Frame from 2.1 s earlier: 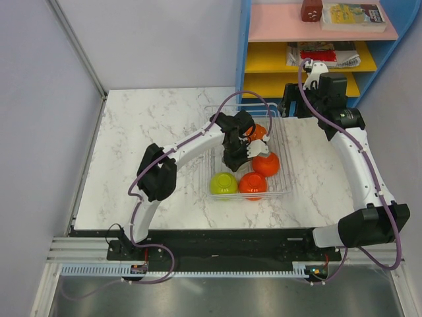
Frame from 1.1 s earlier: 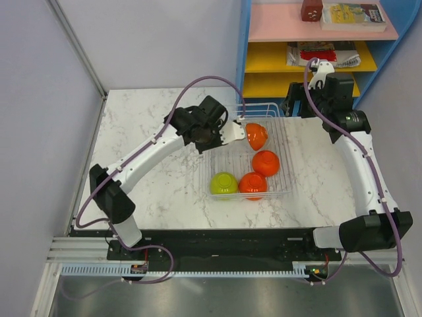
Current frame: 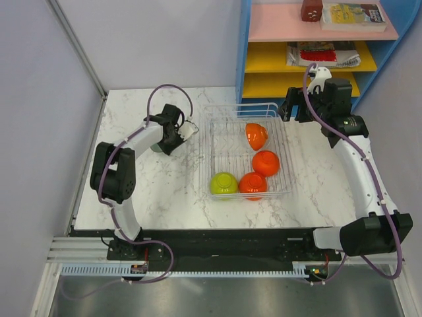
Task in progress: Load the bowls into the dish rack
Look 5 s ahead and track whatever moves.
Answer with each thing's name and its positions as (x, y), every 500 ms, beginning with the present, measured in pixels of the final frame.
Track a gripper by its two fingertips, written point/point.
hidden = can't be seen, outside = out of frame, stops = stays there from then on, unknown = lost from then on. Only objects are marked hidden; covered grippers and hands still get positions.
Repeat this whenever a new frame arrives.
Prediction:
pale green bowl: (162, 141) (166, 141) (169, 141) (169, 141) (170, 142) (172, 144) (176, 145) (210, 154) (219, 147) (221, 145) (222, 146)
robot's left gripper: (168, 152)/(169, 153) (167, 148)/(175, 157) (169, 134)/(181, 146) (141, 130)/(157, 138) (153, 137)/(162, 141) (164, 139)/(164, 139) (170, 139)/(170, 139) (207, 143)/(207, 143) (218, 133)/(218, 133) (220, 133)/(220, 133) (221, 135)/(221, 135)
robot's right gripper: (278, 110)/(299, 108) (279, 109)/(300, 107) (278, 110)/(299, 108) (277, 113)/(297, 111) (276, 114)/(297, 111) (276, 115)/(296, 113) (261, 120)/(277, 118) (247, 126)/(253, 125) (235, 139)/(239, 139) (228, 145)/(231, 146) (228, 145)/(229, 147)

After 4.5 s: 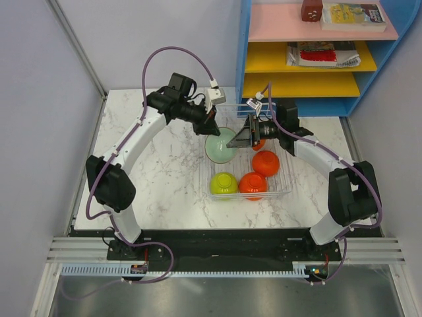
pale green bowl: (222, 145) (222, 146) (224, 142) (223, 141) (222, 143) (222, 143) (221, 144) (223, 144) (226, 143) (231, 122) hidden
robot's left gripper: (220, 133)/(220, 133) (221, 135)/(221, 135) (220, 129)/(220, 129) (220, 127)/(220, 127) (220, 129)/(220, 129) (220, 130)/(220, 130) (220, 130)/(220, 130) (219, 127)/(222, 135) (200, 112)/(210, 127) (174, 128)/(186, 141) (168, 137)/(179, 148)
robot's right gripper: (228, 145)/(231, 146) (228, 145)/(230, 147) (230, 144)/(231, 146) (231, 143)/(232, 144) (232, 146)/(233, 146) (232, 146)/(233, 144) (231, 147)/(233, 145) (229, 147)/(232, 146) (230, 148)/(238, 147) (230, 127)/(244, 124) (224, 132)/(241, 125)

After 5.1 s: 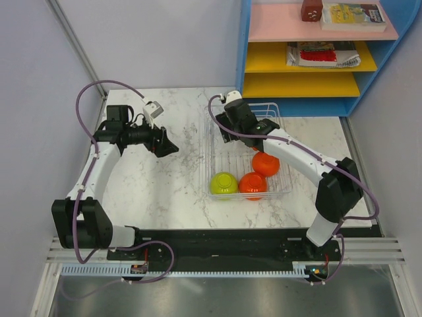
white wire dish rack: (246, 151) (246, 151) (246, 151) (246, 151) (246, 151) (246, 151) (246, 151) (246, 151) (246, 151) (245, 151) (237, 151)
lime green bowl: (224, 185) (224, 185) (224, 185) (224, 185) (224, 185) (224, 185) (224, 185) (224, 185) (224, 185) (223, 185) (214, 184)
red-orange bowl: (253, 186) (253, 186) (253, 186) (253, 186) (253, 186) (253, 186) (253, 186) (253, 186) (253, 186) (252, 186) (243, 186)
robot's left gripper: (168, 137)/(178, 148) (170, 141)/(179, 154) (165, 143)/(175, 156) (164, 143)/(174, 157) stops
robot's right gripper: (227, 132)/(244, 125) (227, 132)/(243, 125) (222, 133)/(237, 125) (218, 139)/(233, 130) (216, 143)/(230, 134) (212, 143)/(230, 132) (212, 132)/(232, 120) (272, 116)/(295, 107) (300, 144)/(323, 137) (291, 148)/(312, 140) (279, 147)/(299, 139)

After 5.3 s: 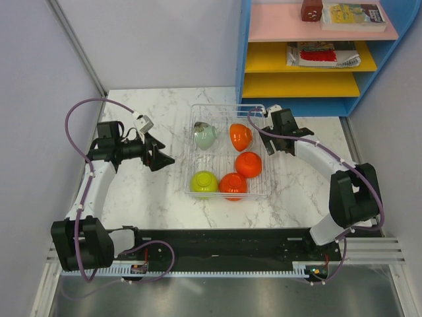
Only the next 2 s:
robot's left gripper: (165, 146)/(174, 160) (165, 149)/(176, 160) (171, 157)/(182, 169) (172, 159)/(182, 173) (151, 143)/(165, 153)
robot's right gripper: (272, 148)/(292, 139) (271, 141)/(291, 133) (268, 128)/(288, 120) (265, 127)/(285, 119) (267, 134)/(288, 124)

